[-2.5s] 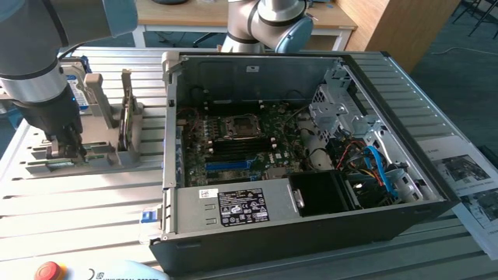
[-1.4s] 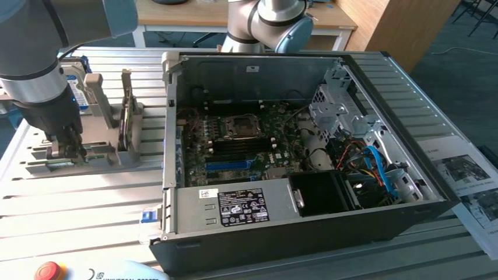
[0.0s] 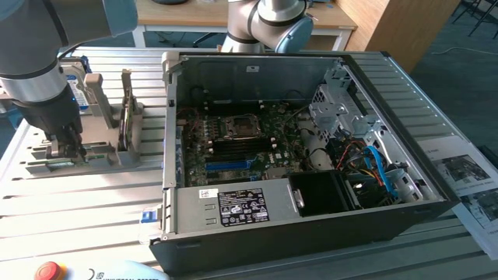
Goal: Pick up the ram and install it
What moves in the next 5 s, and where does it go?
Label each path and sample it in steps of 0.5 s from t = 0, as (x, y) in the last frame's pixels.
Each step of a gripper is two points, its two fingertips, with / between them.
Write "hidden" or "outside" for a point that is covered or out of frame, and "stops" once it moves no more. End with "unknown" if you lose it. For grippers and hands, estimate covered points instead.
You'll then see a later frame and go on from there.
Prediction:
gripper: (80, 156)/(79, 161) (80, 156)/(79, 161) (80, 157)/(79, 161) (80, 158)/(80, 159) (80, 158)/(80, 159) (80, 158)/(80, 159) (80, 158)/(80, 159) (79, 157)/(79, 158) (78, 155)/(78, 156) (76, 153)/(76, 154) (75, 150)/(74, 151)

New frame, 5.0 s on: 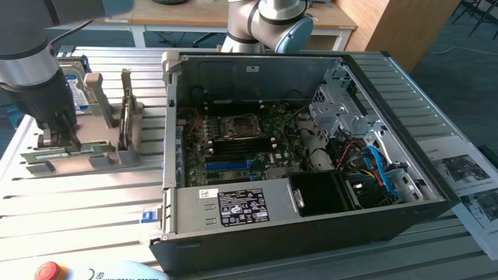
green RAM stick: (62, 154) (60, 150) (57, 146) (54, 140) (51, 135) (47, 130) (44, 124) (40, 117) (36, 111) (32, 105) (29, 100)
gripper: (75, 150)/(74, 151) (73, 147)/(73, 147) (71, 142)/(70, 143) (68, 137)/(68, 138) (66, 132)/(65, 132) (63, 126)/(62, 127) (59, 120)/(59, 121) (56, 114)/(56, 115) (52, 108)/(52, 108) (49, 101)/(48, 102) (46, 97)/(46, 98)

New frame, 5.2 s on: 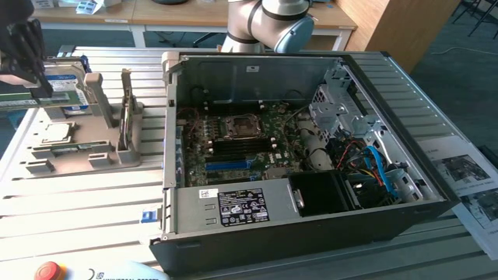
green RAM stick: (28, 99) (27, 97) (27, 96) (26, 95) (26, 94) (26, 93) (26, 93) (26, 93) (28, 91) (32, 90) (35, 89)
gripper: (46, 97)/(46, 97) (45, 95)/(45, 96) (44, 93)/(44, 94) (44, 92)/(43, 93) (43, 92)/(43, 92) (43, 91)/(42, 92) (43, 91)/(42, 92) (43, 91)/(43, 91) (45, 89)/(45, 89) (49, 87)/(48, 88) (51, 87)/(50, 87)

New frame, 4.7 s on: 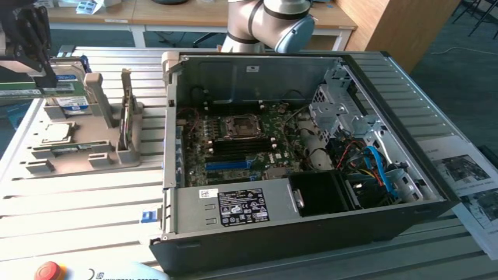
green RAM stick: (33, 89) (36, 89) (39, 89) (46, 89) (55, 89) (63, 89) (73, 89) (87, 89) (112, 89) (125, 88) (136, 88)
gripper: (50, 87)/(50, 87) (51, 87)/(50, 87) (54, 87)/(54, 87) (62, 86)/(62, 87) (72, 86)/(72, 87) (80, 86)/(80, 87) (89, 86)/(89, 86) (108, 85)/(108, 86) (129, 85)/(129, 85) (139, 84)/(139, 85) (149, 84)/(149, 85)

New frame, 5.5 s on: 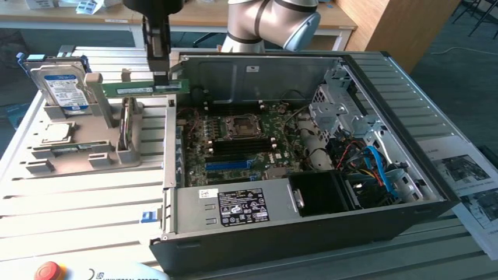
green RAM stick: (146, 88) (157, 88) (169, 87) (180, 87) (191, 87) (202, 87) (214, 87) (225, 87) (236, 87) (240, 86) (240, 86)
gripper: (160, 84)/(160, 85) (171, 84)/(171, 84) (182, 83)/(183, 84) (193, 83)/(193, 84) (204, 83)/(204, 84) (215, 83)/(216, 83) (227, 83)/(227, 83) (239, 82)/(239, 83) (250, 82)/(250, 83) stops

